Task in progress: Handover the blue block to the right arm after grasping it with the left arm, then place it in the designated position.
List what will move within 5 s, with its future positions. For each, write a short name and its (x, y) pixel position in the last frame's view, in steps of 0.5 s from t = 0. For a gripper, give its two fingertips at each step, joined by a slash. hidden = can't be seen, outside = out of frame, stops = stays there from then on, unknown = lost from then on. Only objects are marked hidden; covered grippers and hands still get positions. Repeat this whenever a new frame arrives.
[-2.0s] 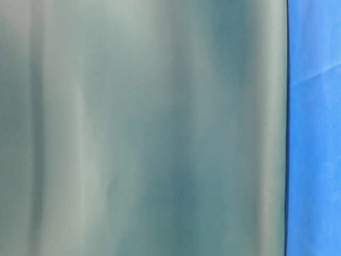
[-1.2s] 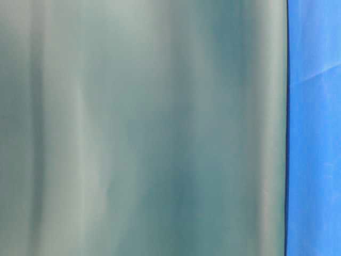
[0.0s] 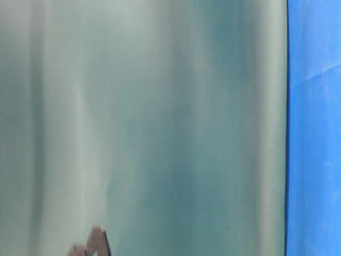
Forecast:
left gripper: (78, 246)/(99, 228) (67, 125)/(88, 127) (81, 66)/(98, 79) (144, 56)/(151, 71) (177, 60)/(179, 75) (183, 63)/(183, 78) (184, 64)/(184, 78) (184, 64)/(184, 78) outside outside outside

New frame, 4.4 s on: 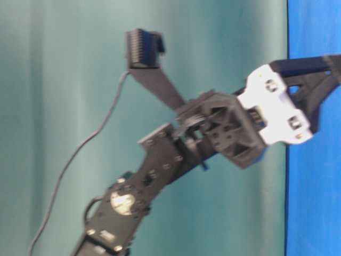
blue block: hidden hidden hidden hidden hidden hidden hidden (143, 80) (143, 80) (133, 90) (97, 136)
left gripper: outside outside outside outside outside outside outside (159, 76)/(157, 85) (159, 76)/(157, 85) (147, 84)/(147, 93) (106, 129)/(113, 134)

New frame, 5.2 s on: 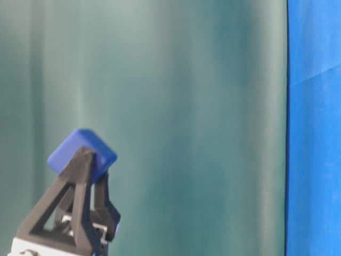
blue block: (82, 157) (82, 164) (82, 170) (81, 170) (80, 170) (80, 170) (80, 170) (80, 170) (80, 171) (78, 172) (77, 174)
left gripper: (87, 150)/(99, 152) (87, 157)/(99, 158) (87, 163)/(100, 163) (86, 163)/(100, 163) (84, 163)/(99, 163) (84, 163)/(99, 163) (84, 163)/(99, 163) (84, 163)/(99, 163) (83, 163)/(98, 163) (82, 164)/(97, 164) (81, 166)/(96, 166)
right gripper: outside outside outside (91, 3)/(86, 0) (66, 2)/(109, 0) (57, 0)/(117, 0) (58, 1)/(117, 0) (58, 1)/(117, 0) (57, 16)/(117, 11) (55, 54)/(117, 38) (40, 142)/(105, 127)

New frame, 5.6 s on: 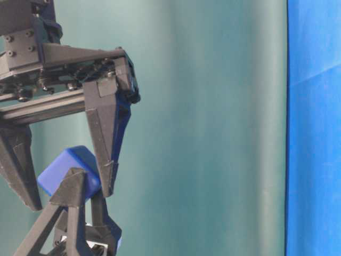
blue block: (72, 175) (70, 174) (69, 173) (66, 164) (59, 116) (53, 72) (57, 58) (61, 56) (65, 52) (66, 50) (69, 50)
left gripper: (78, 170)/(93, 169) (77, 168)/(92, 168) (78, 170)/(96, 166) (79, 174)/(101, 165) (74, 178)/(98, 168) (69, 182)/(95, 170) stops
right gripper: (37, 209)/(108, 195) (44, 205)/(108, 191) (46, 203)/(107, 189) (45, 194)/(105, 180) (38, 146)/(97, 131) (33, 102)/(91, 85) (39, 90)/(93, 71) (47, 85)/(78, 66) (61, 67)/(65, 65) (70, 61)/(62, 65) (72, 61)/(65, 65)

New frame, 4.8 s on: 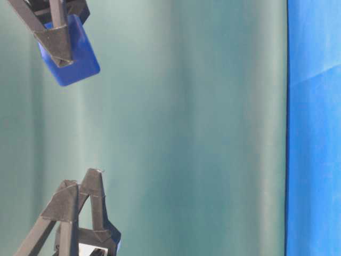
blue block: (69, 50) (69, 50) (93, 36) (123, 19) (132, 14) (134, 14) (205, 34) (297, 58) hidden hidden hidden
right gripper: (72, 61)/(65, 65) (72, 61)/(65, 65) (93, 50)/(94, 50) (120, 36)/(132, 31) (127, 33)/(142, 25) (130, 33)/(145, 26) (202, 55)/(224, 44) (292, 79)/(320, 67) outside outside outside

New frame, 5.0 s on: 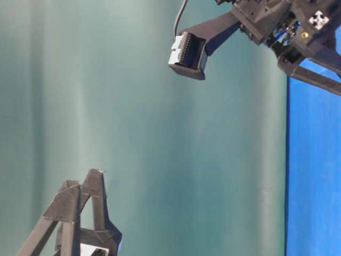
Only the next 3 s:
right gripper: outside outside (269, 92)/(286, 86) (171, 72)/(174, 65) (110, 58)/(100, 49) (95, 56)/(80, 46) (92, 58)/(75, 47)

